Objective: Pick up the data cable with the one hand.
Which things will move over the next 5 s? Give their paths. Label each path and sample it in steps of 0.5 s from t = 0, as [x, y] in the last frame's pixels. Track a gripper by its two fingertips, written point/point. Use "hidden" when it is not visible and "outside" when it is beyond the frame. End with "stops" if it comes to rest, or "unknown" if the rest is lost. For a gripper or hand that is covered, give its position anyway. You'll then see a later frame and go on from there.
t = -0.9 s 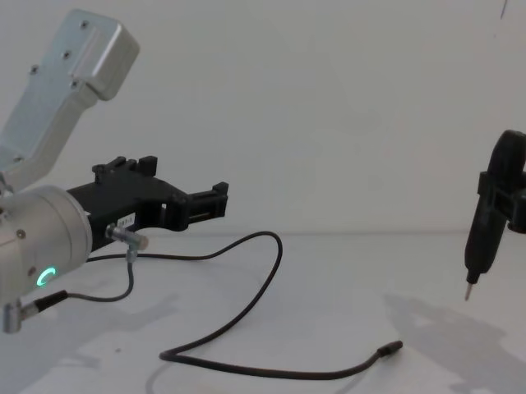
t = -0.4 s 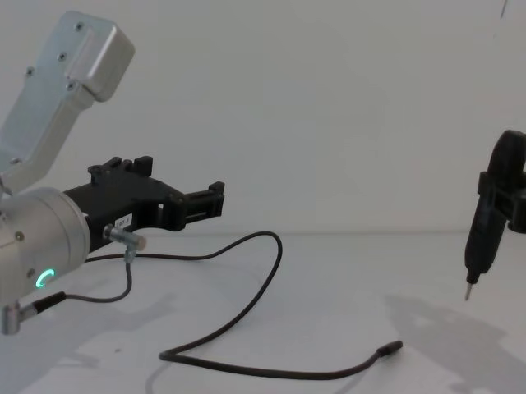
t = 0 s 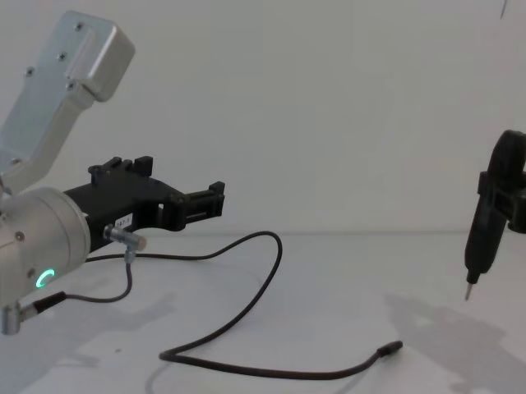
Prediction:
left gripper: [145, 165]/[219, 195] [162, 164]/[233, 196] [190, 172]/[254, 207] [207, 190]/[262, 234] [223, 208]/[270, 261] [242, 227]/[284, 288] [260, 254]/[303, 319] [272, 285]/[317, 349] [279, 307]/[323, 371] [283, 323]/[322, 383] [289, 330]/[315, 372]

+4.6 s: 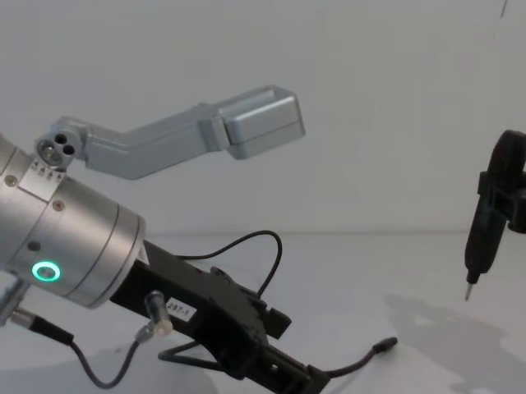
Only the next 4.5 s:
black data cable: [231, 316] [224, 309] [217, 302] [221, 284] [218, 266] [218, 259] stops
black voltage tester pen: [493, 207] [493, 207] [493, 207] [492, 197] [487, 153] [478, 104] [467, 113] [455, 122] [450, 131] [451, 137]
left gripper: [284, 326]/[322, 385] [290, 331]/[313, 369] [296, 337]/[304, 354] [307, 306]/[310, 316] [307, 268]/[309, 279] [306, 257]/[307, 268] [305, 255]/[307, 266] stops
right gripper: [482, 184]/[498, 190] [482, 184]/[498, 190] [482, 184]/[498, 190] [482, 173]/[498, 179] [480, 126]/[495, 132] [474, 75]/[488, 83] [462, 84]/[477, 91] [450, 93]/[465, 99] [444, 102]/[459, 108] [445, 109]/[460, 115]

